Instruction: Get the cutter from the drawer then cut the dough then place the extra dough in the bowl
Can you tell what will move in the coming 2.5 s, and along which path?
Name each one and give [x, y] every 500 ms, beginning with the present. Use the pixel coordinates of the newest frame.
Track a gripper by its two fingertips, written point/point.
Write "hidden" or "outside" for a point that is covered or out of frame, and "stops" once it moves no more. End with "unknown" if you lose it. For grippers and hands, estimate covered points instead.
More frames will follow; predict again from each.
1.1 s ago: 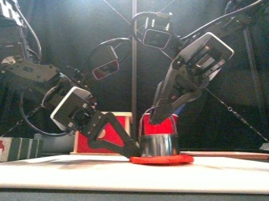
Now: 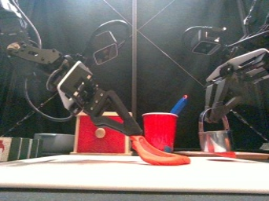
metal cookie cutter: [216, 133] [222, 141] stops
red dough ring: [157, 154] [151, 158] [150, 159] [150, 159] [139, 126] [125, 85]
left gripper: [140, 135]/[142, 133] [140, 128]/[143, 123] [144, 130]/[148, 125] [142, 153]/[147, 149] [133, 121]/[137, 118] [121, 75]/[125, 71]
right gripper: [206, 120]/[211, 122] [208, 122]/[219, 122] [195, 112]/[206, 109] [194, 113]/[205, 109] [187, 108]/[196, 107] [179, 102]/[185, 103]

